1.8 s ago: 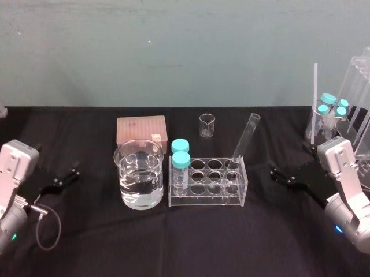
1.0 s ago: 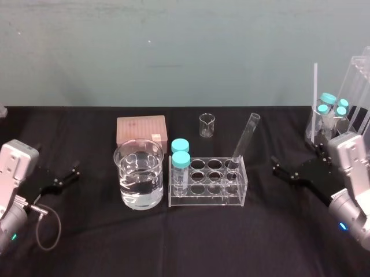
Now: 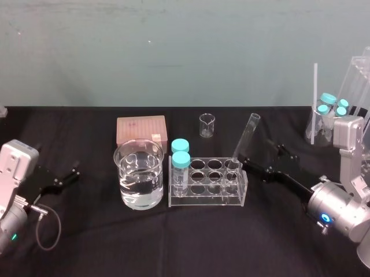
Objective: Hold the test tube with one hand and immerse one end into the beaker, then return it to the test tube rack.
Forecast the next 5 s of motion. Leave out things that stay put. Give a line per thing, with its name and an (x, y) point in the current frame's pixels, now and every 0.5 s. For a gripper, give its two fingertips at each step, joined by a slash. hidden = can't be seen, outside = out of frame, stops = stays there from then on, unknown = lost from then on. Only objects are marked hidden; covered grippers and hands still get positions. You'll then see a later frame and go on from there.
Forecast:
glass test tube: (240, 149) (240, 149) (240, 149) (240, 149) (240, 149) (239, 150) (234, 151) (234, 149) (235, 139) (242, 123) (247, 109)
robot's right gripper: (238, 153)/(264, 143) (228, 133)/(253, 123) (225, 136)/(250, 127) (226, 136)/(249, 127) (231, 134)/(244, 129) (235, 133)/(241, 130) (228, 133)/(234, 130) (225, 133)/(231, 129) (227, 123)/(234, 119) (230, 107)/(236, 103) (241, 91)/(248, 87)

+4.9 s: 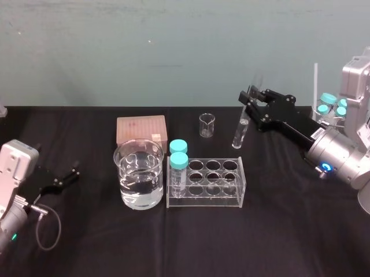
glass test tube: (247, 110) (249, 106) (249, 105) (248, 107) (247, 108) (246, 110) (221, 91) (176, 93) (145, 107) (142, 125) (142, 134)
robot's right gripper: (240, 93)/(246, 89) (242, 88)/(249, 84) (241, 88)/(248, 84) (240, 90)/(247, 86) (239, 92)/(245, 88) (238, 93)/(245, 89) (218, 75)/(224, 70) (157, 77)/(162, 70) (131, 93)/(136, 86) (128, 110)/(132, 104) (129, 119)/(134, 113)

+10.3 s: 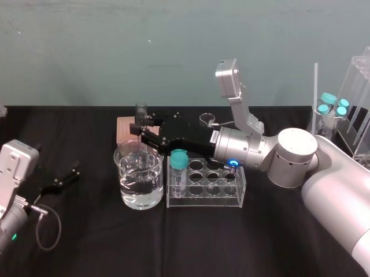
glass test tube: (142, 139) (142, 139) (142, 139) (145, 120) (167, 102) (219, 93) (239, 118) (240, 129) (239, 135) (237, 140) (236, 146)
robot's right gripper: (129, 126)/(133, 120) (129, 126)/(133, 120) (129, 126)/(133, 120) (128, 115)/(132, 109) (148, 70)/(153, 63) (210, 76)/(216, 71) (229, 103)/(236, 98) (231, 114)/(237, 110) (226, 119)/(232, 115) (227, 126)/(233, 122) (226, 131)/(232, 127)

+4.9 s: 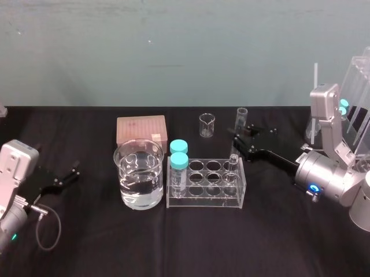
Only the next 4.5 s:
glass test tube: (236, 145) (235, 148) (234, 154) (234, 152) (231, 151) stops
robot's right gripper: (227, 130)/(233, 126) (225, 133)/(231, 129) (224, 138)/(230, 134) (223, 139)/(231, 133) (217, 142)/(235, 129) (219, 138)/(242, 121) (277, 118)/(308, 105) (287, 139)/(318, 130) stops

